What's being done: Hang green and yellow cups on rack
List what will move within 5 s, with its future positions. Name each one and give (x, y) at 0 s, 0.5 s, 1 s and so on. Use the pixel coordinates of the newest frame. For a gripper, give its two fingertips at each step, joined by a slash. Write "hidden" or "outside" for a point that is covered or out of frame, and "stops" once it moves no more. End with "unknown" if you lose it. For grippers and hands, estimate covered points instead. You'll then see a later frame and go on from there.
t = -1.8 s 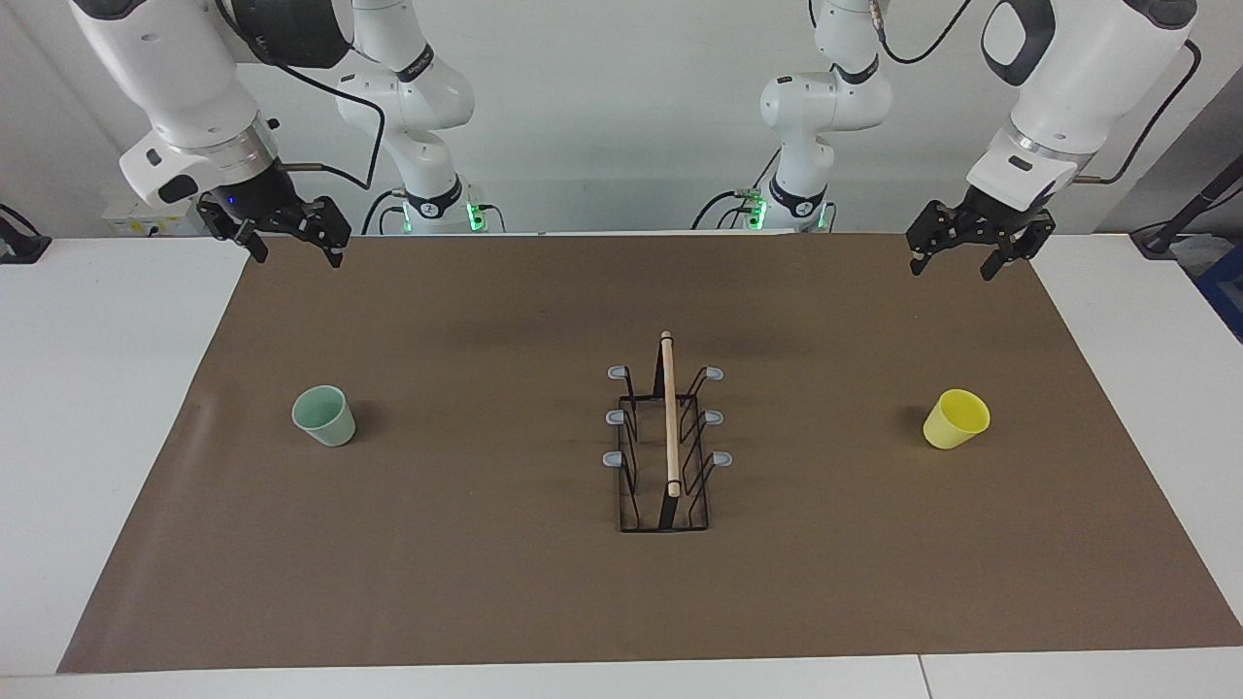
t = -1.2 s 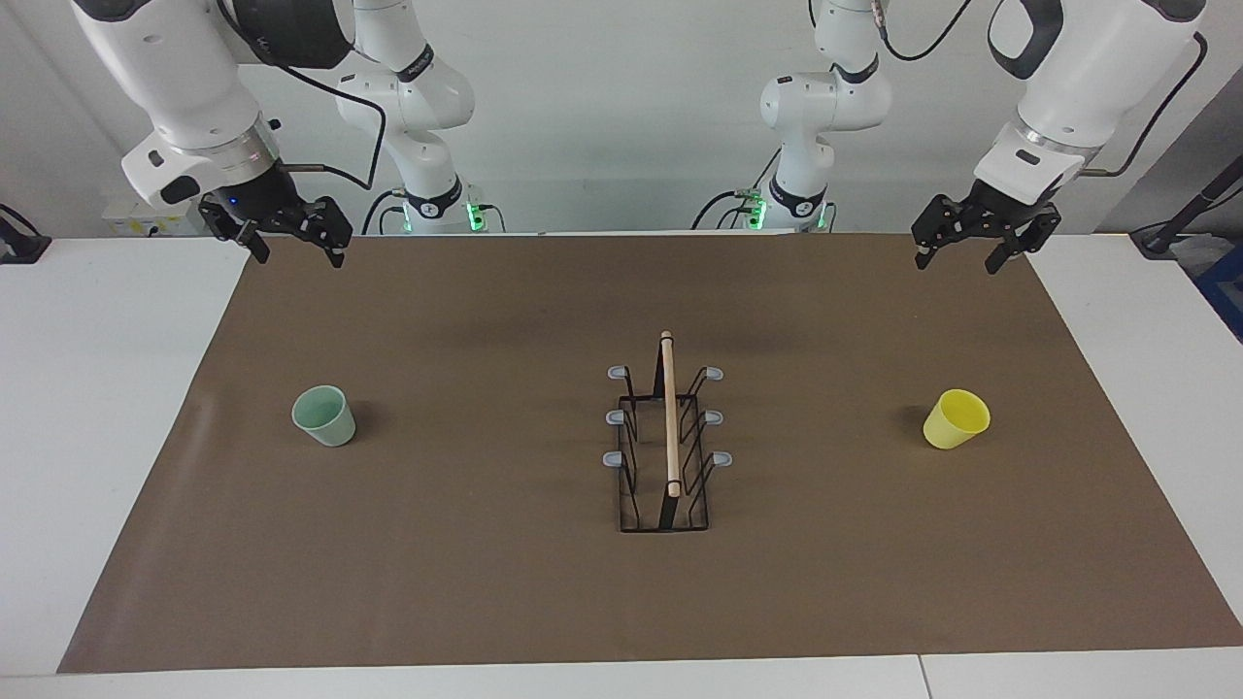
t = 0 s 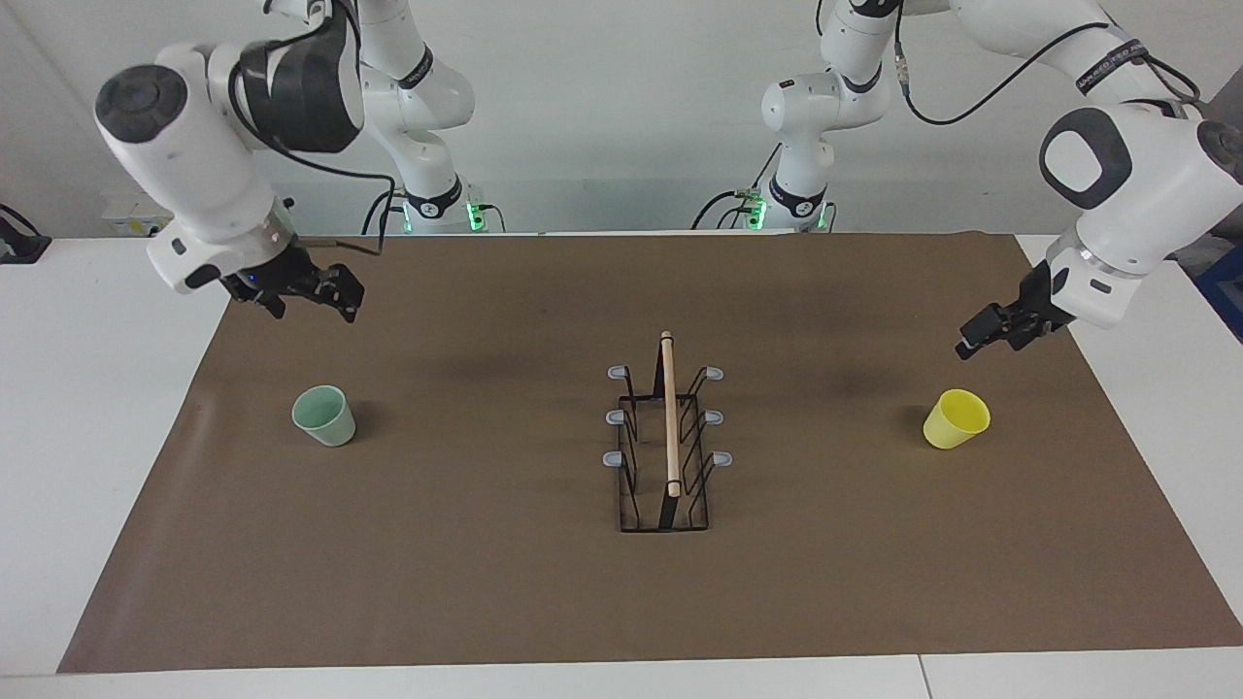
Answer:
green cup: (324, 415) (324, 415) (324, 415) (324, 415) (324, 415) (324, 414) (321, 414) (327, 412) (362, 397) (411, 395) (465, 385)
robot's left gripper: (966, 353)/(1014, 344) (1000, 415)/(1030, 391) (1023, 454)/(1020, 412) (1043, 473)/(1020, 424) (1032, 457)/(1009, 407) (1007, 450)/(981, 403) (969, 444)/(944, 399) (967, 446)/(938, 402) (956, 460)/(925, 416) (935, 459)/(914, 428) (940, 441)/(921, 410)
robot's right gripper: (283, 312)/(348, 316) (297, 432)/(362, 430) (335, 440)/(382, 404) (345, 433)/(365, 386) (336, 438)/(349, 390) (326, 445)/(336, 396) (318, 442)/(326, 402) (316, 443)/(327, 409) (360, 414)/(383, 384) (377, 405)/(411, 377) (437, 404)/(474, 373)

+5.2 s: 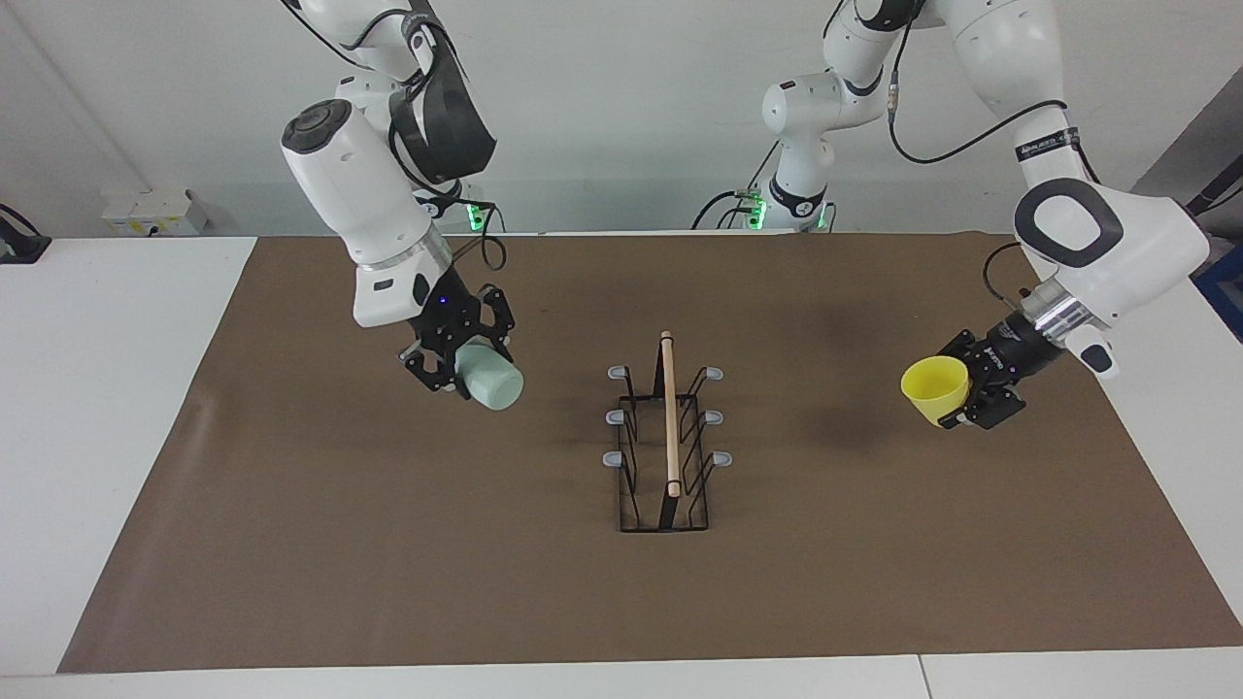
green cup: (489, 377) (530, 361) (564, 348) (600, 345) (616, 348) (618, 350) (620, 359) (621, 378) (620, 388) stops
yellow cup: (938, 390) (893, 357) (831, 359) (796, 366) (774, 367) (756, 361) (736, 355) (721, 358) (709, 383) stops
robot's left gripper: (944, 426)/(927, 395) (899, 392)/(893, 363) (833, 391)/(841, 362) (794, 399)/(816, 374) (781, 397)/(807, 375) (761, 390)/(790, 369) (738, 380)/(768, 360) (722, 382)/(752, 363) (704, 372)/(746, 346) (741, 371)/(784, 342) (820, 407)/(864, 378)
robot's right gripper: (467, 394)/(505, 362) (520, 385)/(555, 349) (555, 370)/(587, 333) (600, 358)/(630, 322) (606, 371)/(635, 337) (608, 368)/(637, 334) (613, 380)/(640, 347) (617, 396)/(641, 364) (603, 395)/(639, 351) (546, 375)/(594, 337) (447, 401)/(492, 368)

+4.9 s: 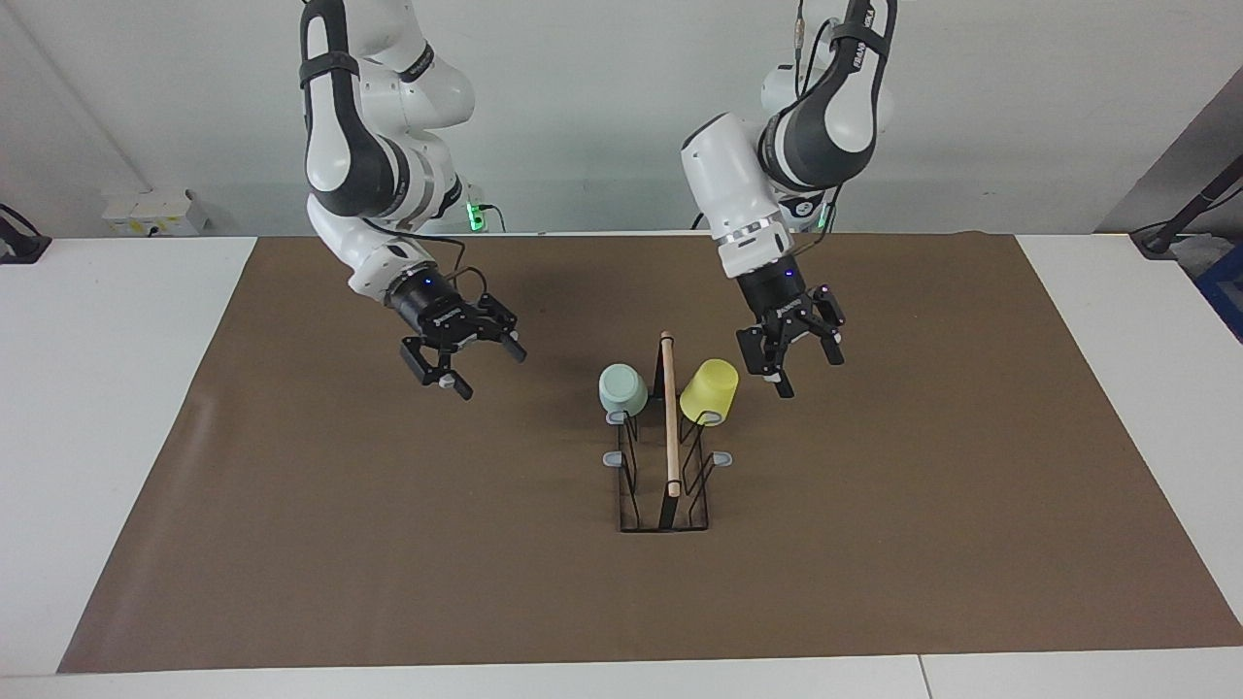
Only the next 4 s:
robot's left gripper: (796, 396)/(840, 366) (887, 429)/(929, 402) (930, 435)/(965, 406) (945, 427)/(980, 395) (946, 407)/(993, 382) (941, 364)/(998, 351) (927, 303)/(992, 300) (925, 264)/(993, 263) (915, 260)/(981, 262)
robot's right gripper: (472, 394)/(520, 361) (395, 414)/(426, 379) (329, 420)/(364, 382) (272, 395)/(324, 357) (270, 328)/(341, 316) (251, 260)/(318, 264) (260, 246)/(328, 250) stops

